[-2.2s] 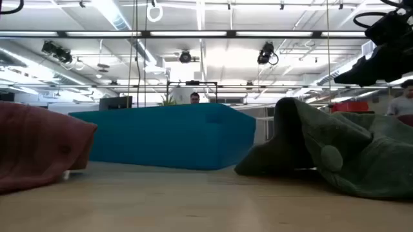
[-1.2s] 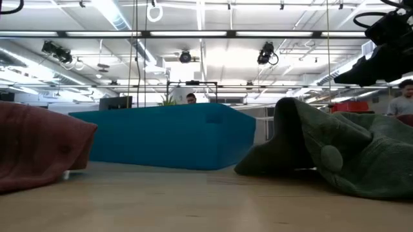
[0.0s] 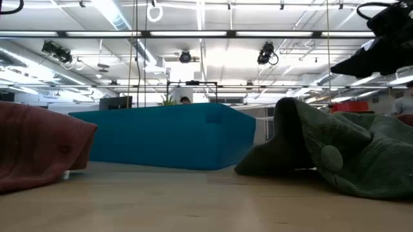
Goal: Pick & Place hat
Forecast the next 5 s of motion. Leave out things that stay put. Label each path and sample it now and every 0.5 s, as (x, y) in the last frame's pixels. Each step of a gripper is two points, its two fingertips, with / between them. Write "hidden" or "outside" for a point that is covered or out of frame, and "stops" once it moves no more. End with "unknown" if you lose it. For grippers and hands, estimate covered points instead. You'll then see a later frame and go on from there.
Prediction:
red cap: (395, 137) (395, 137) (395, 137) (395, 137) (395, 137) (395, 137) (395, 137) (395, 137) (395, 137) (379, 117) (323, 81)
robot's right gripper: (335, 69)/(330, 71) (346, 54)/(337, 52) outside outside outside (295, 35)/(295, 42) (343, 103)/(349, 105) (366, 120)/(378, 117) (367, 136)/(381, 133) (359, 130)/(360, 130) (313, 57)/(313, 57)

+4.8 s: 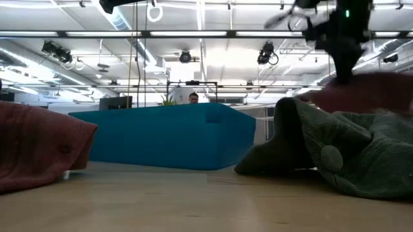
red cap: (363, 97) (263, 57) (259, 103) (259, 114) (259, 124) stops
red cap: (31, 146) (31, 146) (31, 146) (31, 146) (31, 146) (31, 146) (31, 146) (31, 146) (37, 147) (88, 64) (163, 47)
robot's left gripper: outside outside outside outside outside (97, 47)/(97, 33) (11, 77)/(2, 57) outside outside (71, 26)/(72, 26) (162, 37)/(163, 36)
robot's right gripper: (341, 82)/(341, 82) (261, 44)/(261, 44) (261, 90)/(261, 90) (267, 104)/(266, 100) (253, 58)/(253, 56) (261, 45)/(258, 45) (261, 45)/(258, 45) (261, 45)/(258, 45) (260, 43)/(257, 44) (249, 32)/(247, 34) (238, 12)/(236, 17)

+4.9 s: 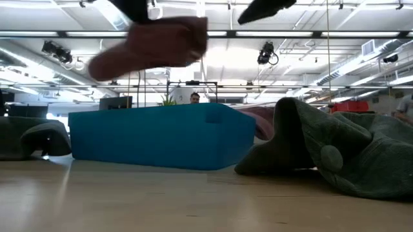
red cap: (259, 124) (259, 124) (259, 124) (259, 124) (259, 124) (259, 124) (259, 124) (259, 127) (259, 131) stops
red cap: (154, 47) (201, 48) (208, 49) (209, 48) (216, 58) (245, 63) (255, 73) (261, 92) (266, 111) stops
robot's left gripper: (152, 33)/(152, 33) (193, 35)/(195, 34) (206, 27)/(207, 26) (207, 27)/(208, 26) (205, 32)/(210, 30) (203, 33)/(212, 30) (203, 24)/(210, 22) (202, 25)/(209, 23) (202, 25)/(209, 23) (172, 3)/outside outside
robot's right gripper: (241, 18)/(239, 21) (229, 6)/(228, 10) (220, 51)/(222, 46) (222, 52)/(222, 51) (230, 49)/(230, 49) (255, 43)/(255, 43) (267, 49)/(267, 49) (272, 95)/(272, 95) (272, 97)/(272, 93) (249, 60)/(251, 59) (247, 95)/(247, 95)

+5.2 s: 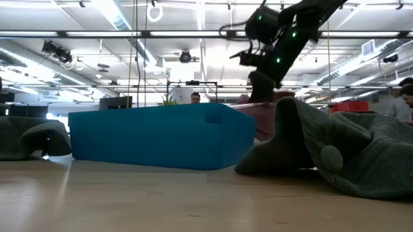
red cap: (266, 113) (265, 124) (265, 120) stops
green cap: (29, 138) (29, 138) (29, 138) (29, 139) (30, 140) (39, 131) (83, 82) (128, 34) (171, 45) (186, 85) (174, 104)
blue plastic bin: (165, 136) (165, 136) (165, 136) (165, 136) (165, 136) (167, 136) (177, 136) (187, 137) (187, 137) (187, 137) (174, 137)
robot's left gripper: outside outside (149, 3)/outside (81, 37)/(81, 35) (34, 117)/(30, 119) (41, 136)/(39, 137) (43, 99)/(44, 99) (131, 35)/(131, 34) (160, 52)/(161, 51) (165, 91)/(166, 90) (140, 117)/(142, 117)
robot's right gripper: (248, 109)/(248, 109) (251, 131)/(251, 131) (256, 83)/(256, 83) (258, 60)/(259, 62) stops

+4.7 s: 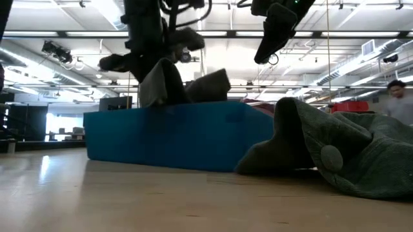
green cap: (179, 94) (170, 110) (165, 126) (165, 137) stops
green cap: (341, 150) (341, 150) (341, 150) (341, 150) (341, 150) (341, 150) (340, 153) (357, 133) (326, 94) (260, 66) (214, 67)
blue plastic bin: (181, 137) (169, 136) (161, 136) stops
robot's left gripper: (157, 105)/(159, 104) (140, 117)/(144, 117) (136, 107)/(146, 107) (139, 71)/(147, 68) (141, 65)/(148, 62) (145, 63)/(152, 62) (145, 63)/(153, 61) (147, 62)/(154, 61) (145, 59)/(151, 58) (133, 45)/(138, 43) (129, 32)/(135, 30)
robot's right gripper: (255, 60)/(256, 62) (256, 61)/(257, 62) (260, 62)/(260, 63) (298, 58)/(294, 64) (326, 83)/(315, 90) (350, 100)/(333, 105) (345, 142)/(332, 137) (341, 142)/(340, 142) (294, 51)/(293, 50) (239, 38)/(239, 38) (196, 34)/(195, 34)

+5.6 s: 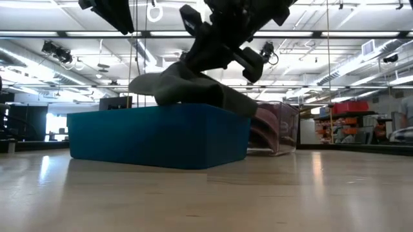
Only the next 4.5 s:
green cap: (194, 93) (192, 104) (192, 106) (193, 110) stops
robot's right gripper: (182, 73)/(181, 72) (177, 89)/(174, 86) (183, 93)/(175, 85) (182, 94)/(181, 93) (194, 129)/(193, 129) (225, 50)/(221, 49) (371, 42)/(365, 52) outside outside outside

